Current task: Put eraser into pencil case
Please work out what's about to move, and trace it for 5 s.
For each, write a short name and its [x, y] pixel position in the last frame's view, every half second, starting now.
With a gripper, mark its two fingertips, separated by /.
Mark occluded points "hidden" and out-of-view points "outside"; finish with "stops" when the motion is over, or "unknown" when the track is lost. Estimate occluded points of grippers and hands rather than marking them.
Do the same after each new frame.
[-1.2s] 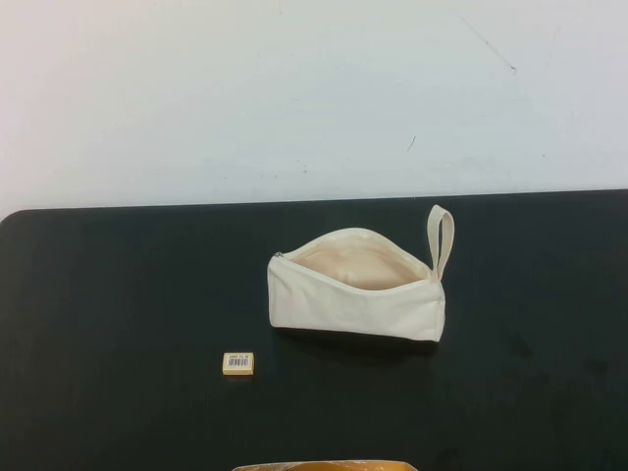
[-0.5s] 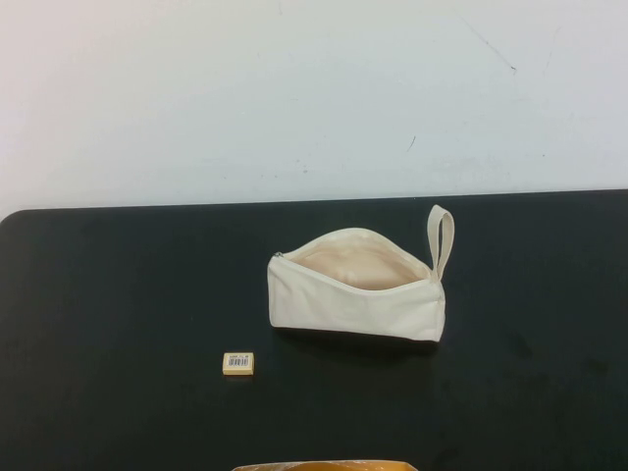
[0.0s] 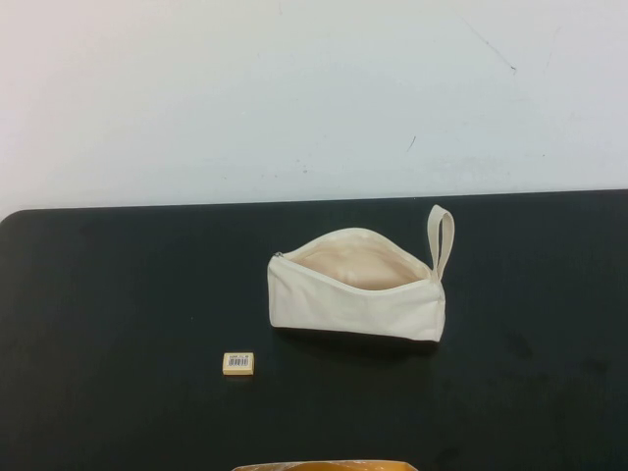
small yellow eraser with barcode label: [238, 364] [238, 364] [238, 364] [238, 364] [238, 364] [238, 364] [238, 364] [237, 364] [237, 364] [237, 364] [239, 297]
robot's left gripper: outside outside outside outside [79, 350]/[79, 350] [180, 379]/[181, 379] [218, 344]/[264, 356] [217, 358]/[257, 363] [221, 359]/[256, 362] [221, 372]/[256, 376] [226, 322]/[252, 325]

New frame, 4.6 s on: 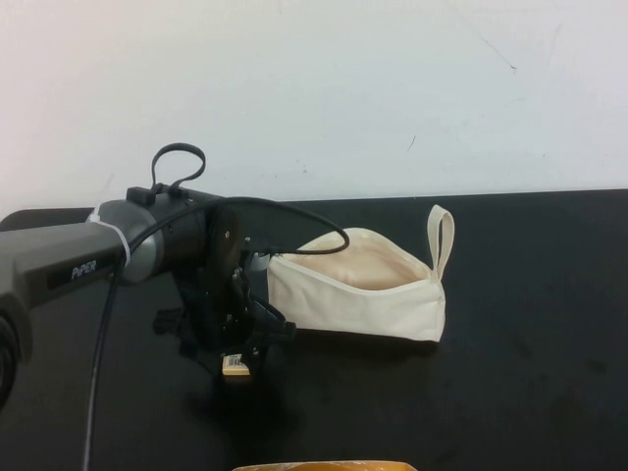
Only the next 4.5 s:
small yellow eraser with barcode label: [237, 364] [239, 280] hidden hidden hidden hidden hidden hidden hidden hidden
robot's left gripper: [223, 371]/[256, 374] [233, 281]/[260, 284] [333, 228]/[360, 233] [324, 209]/[343, 215] [227, 237]/[228, 237] [104, 348]/[104, 348] [20, 390]/[20, 390] outside outside outside

